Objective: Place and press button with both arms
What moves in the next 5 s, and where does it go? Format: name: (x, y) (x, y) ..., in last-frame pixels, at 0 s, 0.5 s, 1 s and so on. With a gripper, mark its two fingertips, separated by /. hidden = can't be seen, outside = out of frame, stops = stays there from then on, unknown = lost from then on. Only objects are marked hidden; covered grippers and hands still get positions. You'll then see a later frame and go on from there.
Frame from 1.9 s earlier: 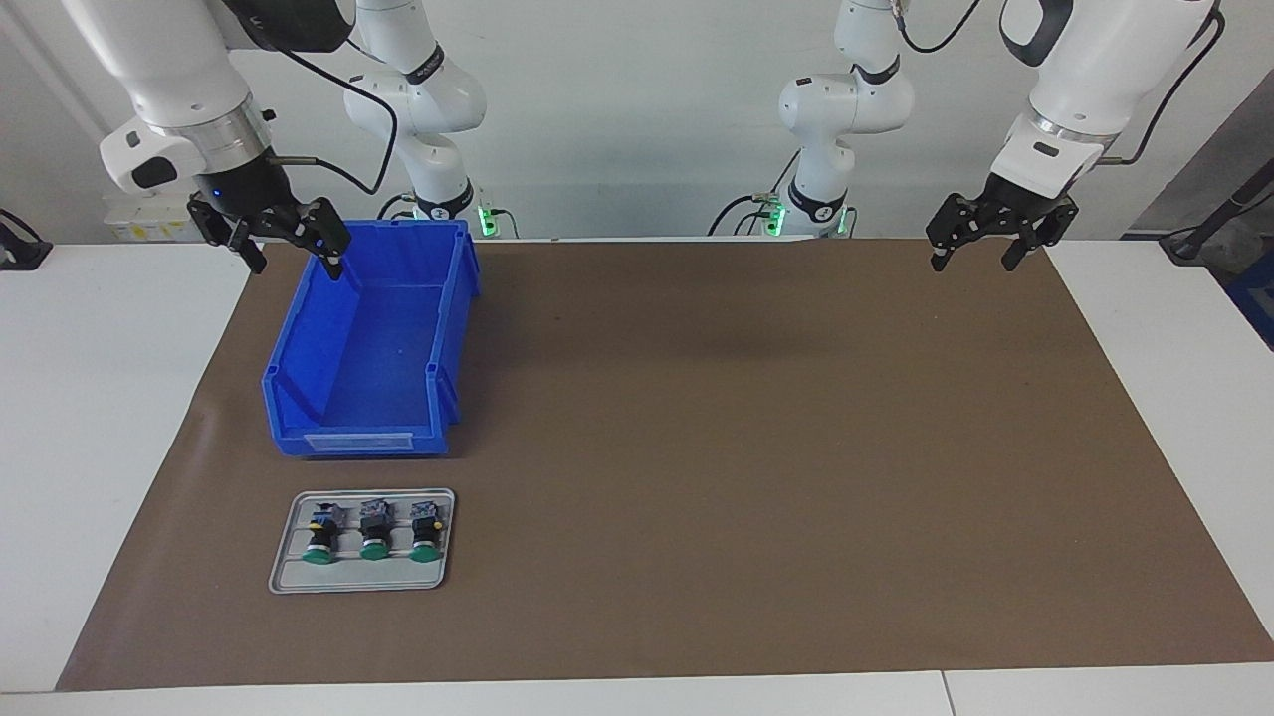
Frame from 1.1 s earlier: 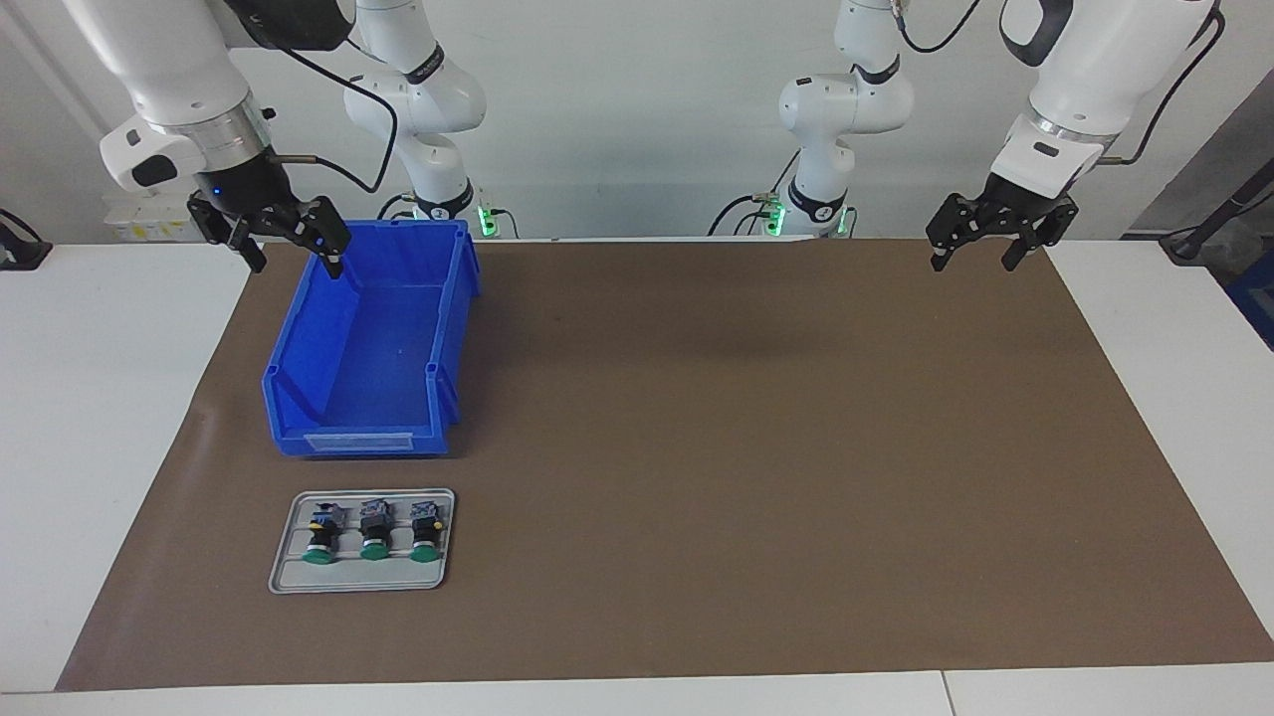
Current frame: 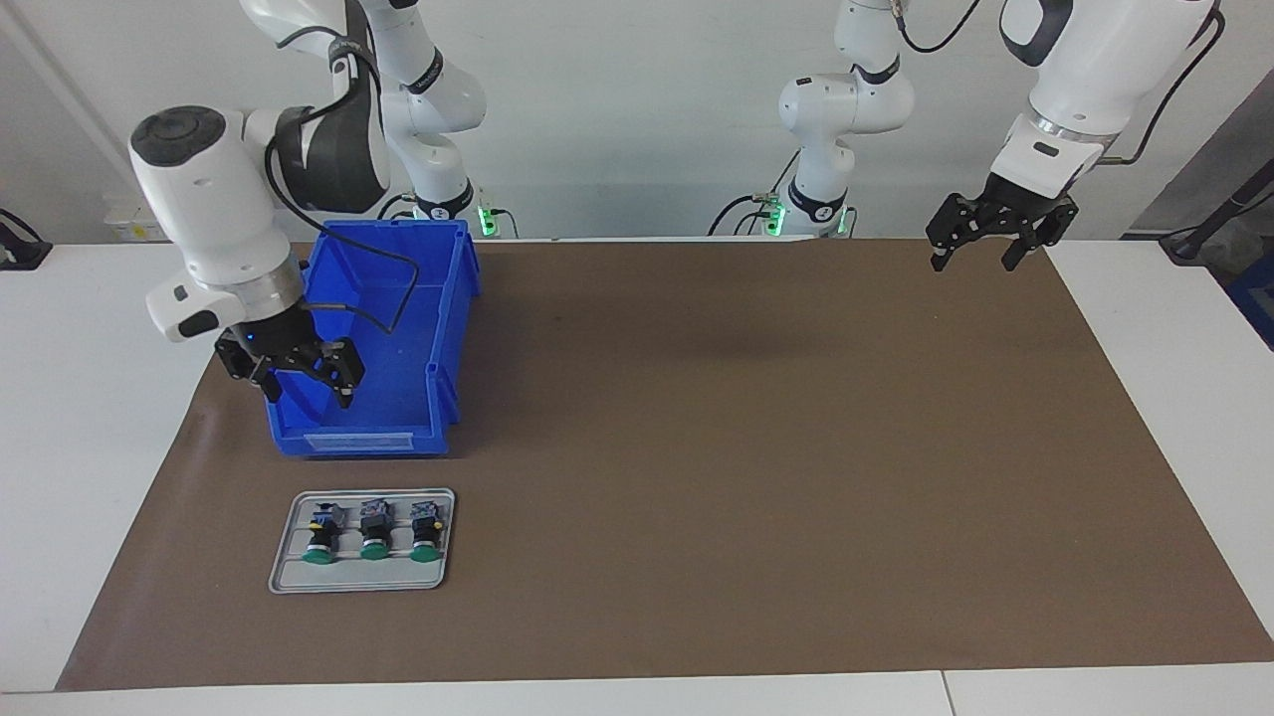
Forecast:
green push button: (374, 529) (374, 529) (374, 529) (374, 529) (374, 529) (373, 529) (380, 524) (439, 482) (525, 434) (628, 396) (669, 396)
robot's right gripper: (280, 399)/(346, 405) (311, 469)/(372, 472) (330, 507)/(378, 509) (342, 524)/(388, 523) (348, 527)/(394, 525) (365, 527)/(393, 525) (345, 503)/(374, 502) (436, 455)/(461, 462) (553, 417)/(570, 433) (652, 382)/(661, 400) (683, 392)/(688, 410)

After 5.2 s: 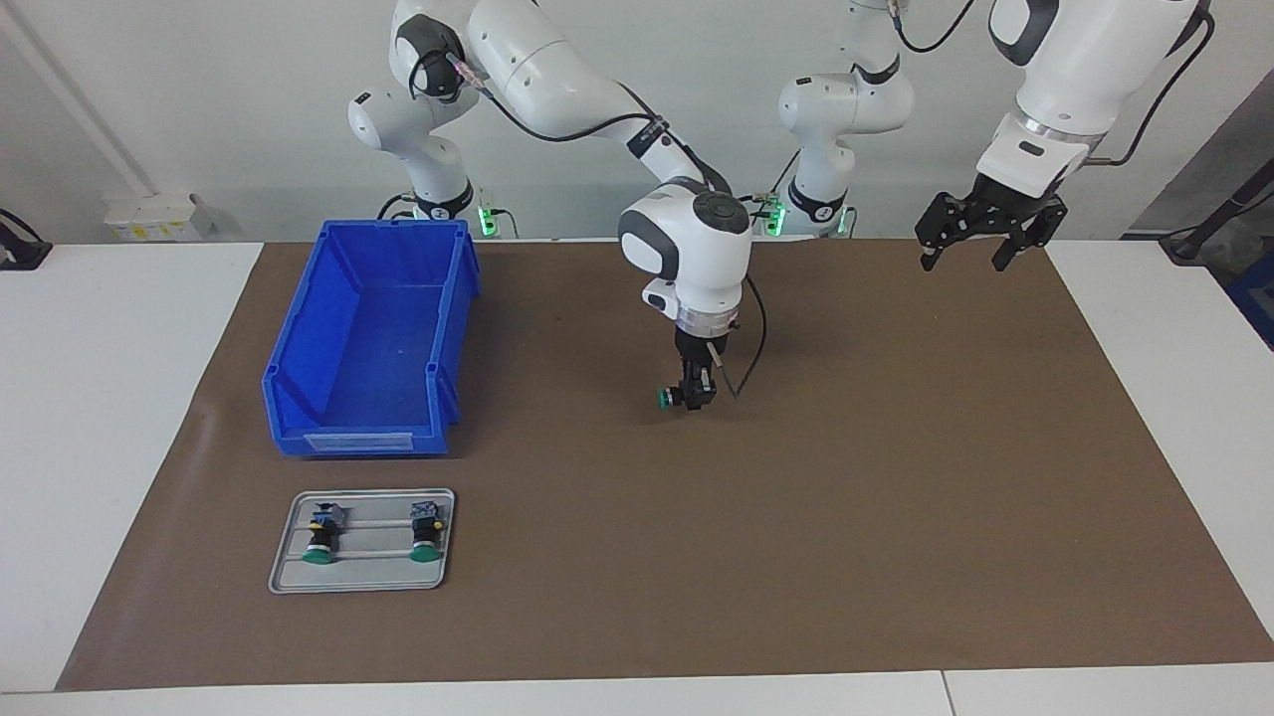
robot's left gripper: (931, 264)/(999, 263) (925, 264)/(993, 264) (918, 271)/(988, 272) (900, 274)/(971, 281) (854, 289)/(921, 313) (782, 299)/(833, 331) (723, 341)/(761, 376) (691, 356)/(726, 395) (665, 371)/(691, 410) (653, 369)/(674, 408) (654, 374)/(674, 412)
robot's right gripper: (690, 390)/(694, 408) (693, 390)/(697, 407) (694, 392)/(697, 412) (684, 383)/(687, 422) (623, 371)/(636, 412) (514, 348)/(540, 389) (371, 337)/(417, 365) (272, 313)/(333, 329) (249, 268)/(315, 284) (275, 254)/(343, 270) (283, 248)/(354, 259)

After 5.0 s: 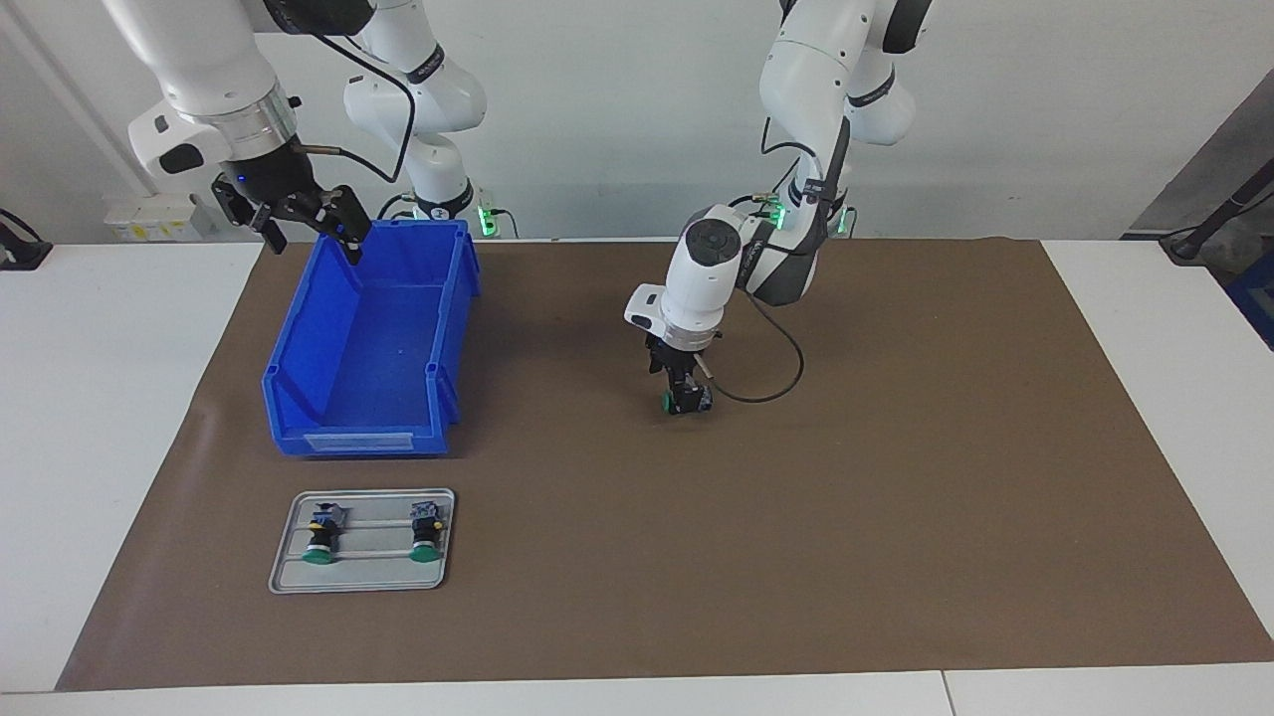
green push button: (687, 400) (687, 400) (687, 400) (687, 398) (691, 400) (703, 407) (718, 415) (739, 417) (763, 412) (782, 406) (801, 394)
robot's left gripper: (654, 374)/(674, 412) (656, 379)/(675, 413) (659, 385)/(674, 413) (664, 395)/(674, 412) (671, 399)/(681, 416) (679, 407)/(692, 424) (690, 414)/(705, 432) (719, 413)/(735, 433) (743, 408)/(757, 428) (766, 398)/(779, 419) (780, 383)/(793, 403)

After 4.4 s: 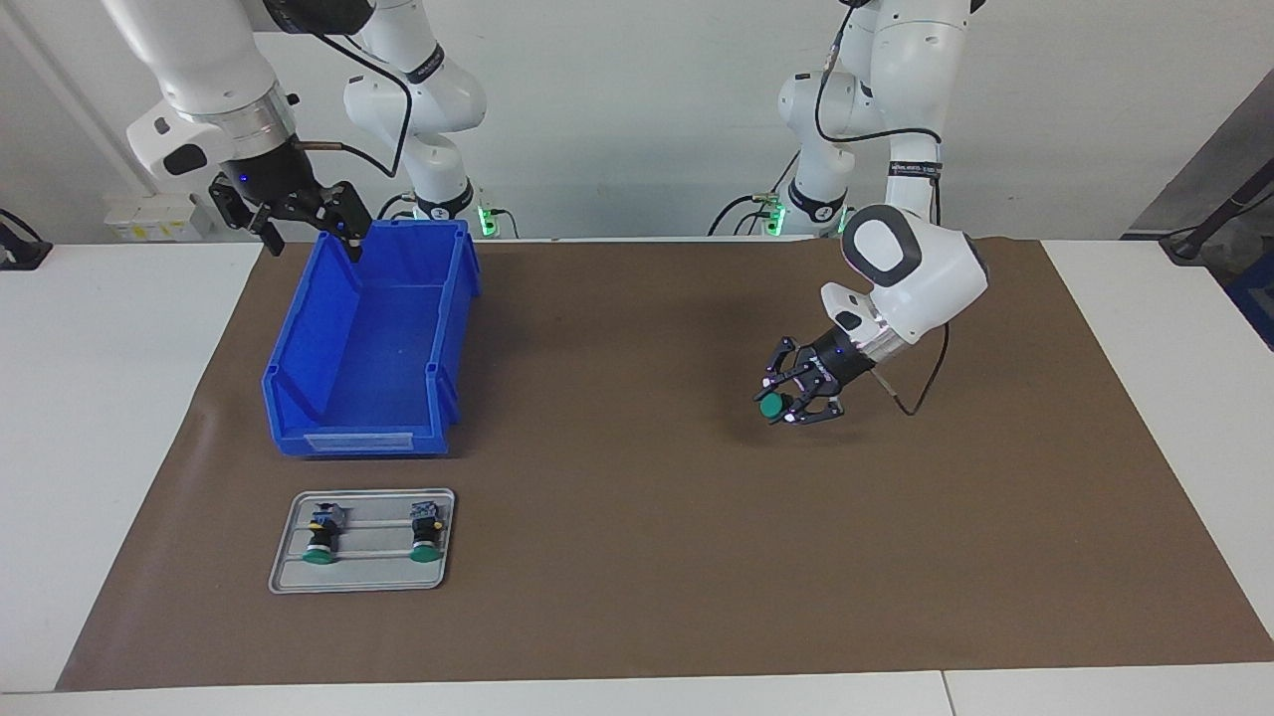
green push button: (778, 408) (798, 396) (817, 385) (816, 388) (805, 392) (784, 383) (761, 376) stops
robot's left gripper: (763, 400)/(777, 421) (779, 385)/(792, 405) (801, 374)/(814, 394) (796, 380)/(810, 400) (787, 384)/(800, 404) (765, 372)/(776, 392) (747, 365)/(757, 385) (735, 360)/(744, 380) (734, 359)/(744, 379) (737, 354)/(752, 382) (742, 346)/(765, 389)

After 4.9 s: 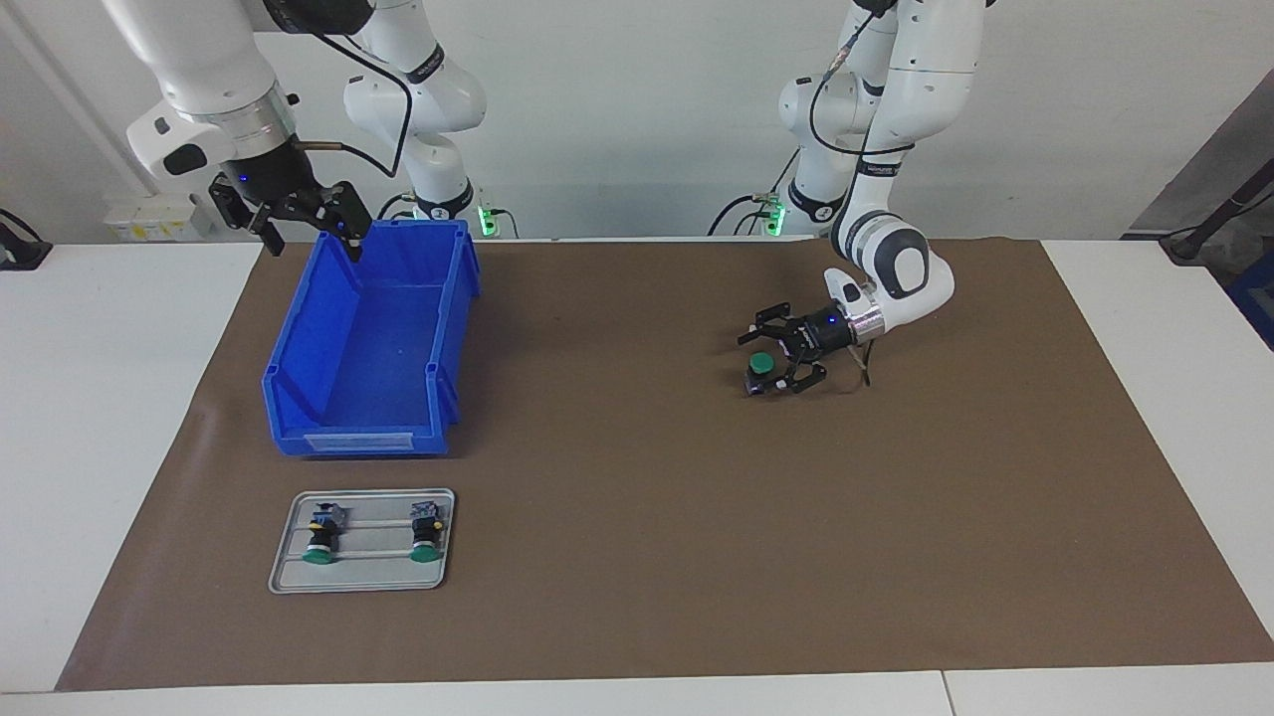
robot's left gripper: (741, 346)/(763, 388) (754, 353)/(779, 397) (744, 380)/(780, 426) (710, 381)/(760, 417) (698, 368)/(755, 388) (710, 371)/(767, 387) (744, 386)/(801, 401) (757, 392)/(814, 410) (782, 400)/(850, 421) (834, 413)/(906, 432) (870, 414)/(936, 437)

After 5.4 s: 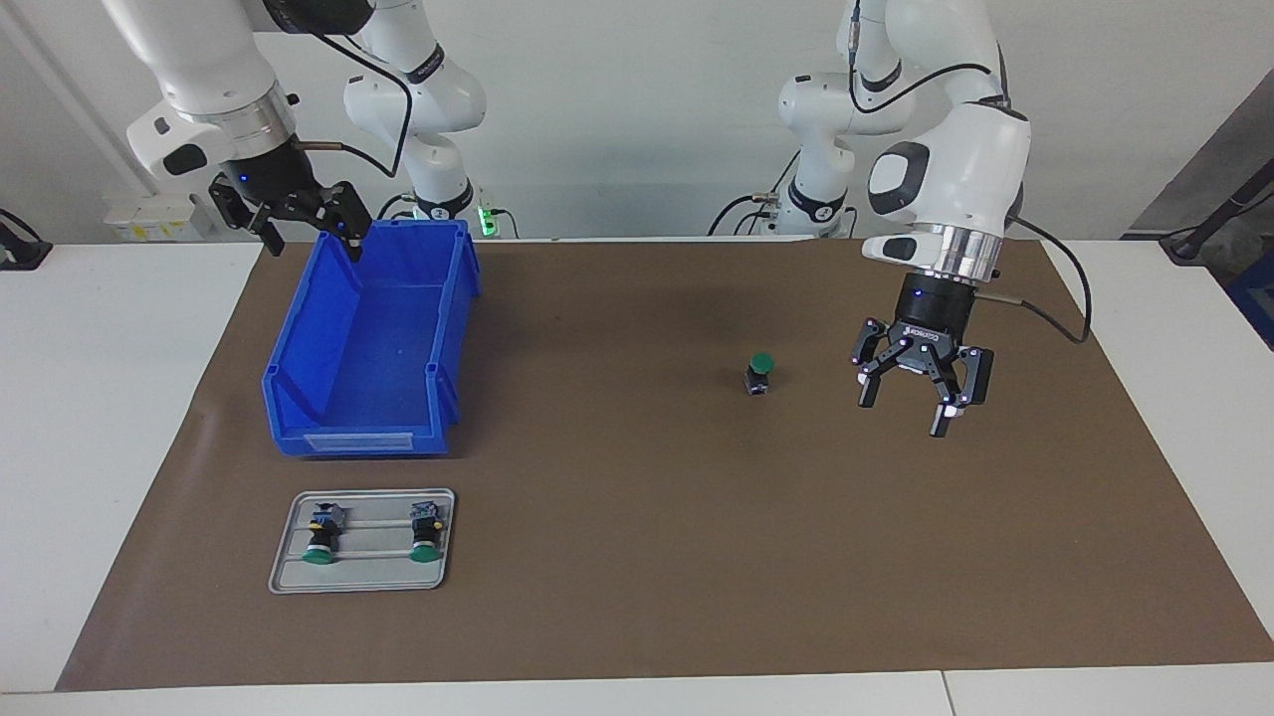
robot's left gripper: (862, 398)/(931, 427) (850, 356)/(916, 391) (846, 333)/(909, 357) (839, 324)/(903, 329) (803, 329)/(857, 329) (773, 338)/(821, 339) (781, 350)/(785, 350) (775, 357)/(775, 357) (766, 364)/(767, 364) stops

